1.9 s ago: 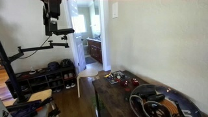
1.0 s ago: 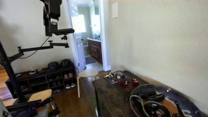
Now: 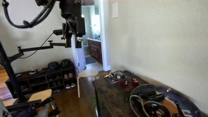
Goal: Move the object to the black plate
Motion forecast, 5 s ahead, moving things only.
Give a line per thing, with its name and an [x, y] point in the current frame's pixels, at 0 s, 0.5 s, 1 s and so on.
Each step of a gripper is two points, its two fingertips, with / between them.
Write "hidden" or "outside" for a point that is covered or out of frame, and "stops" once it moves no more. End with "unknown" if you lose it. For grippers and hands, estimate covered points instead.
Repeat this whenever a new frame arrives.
gripper: [79, 48]/[70, 48] [94, 59]/[82, 57] [98, 59]/[86, 57] [100, 61]/[88, 59] [112, 66]/[98, 64] [125, 70]/[109, 69] [131, 73]/[116, 72] [131, 74]/[116, 73] [136, 80]/[121, 79] [139, 80]/[125, 81] [142, 80]/[129, 81]

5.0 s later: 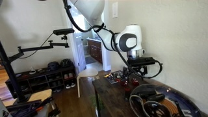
shiny dark red ornament: [135, 82] [136, 82] [137, 81] [138, 79] [140, 75] [146, 73] [157, 82] [164, 92] [167, 97] [167, 100] [164, 101]
gripper: [142, 80]/[129, 81] [143, 81]/[131, 83] [142, 81]/[132, 83] [141, 83]/[136, 84] [142, 77]/[137, 79] [149, 74]/[143, 75] [163, 83]/[154, 83] [170, 94]/[160, 94] [171, 102]/[161, 101] [175, 102]/[162, 101] [177, 96]/[156, 93]

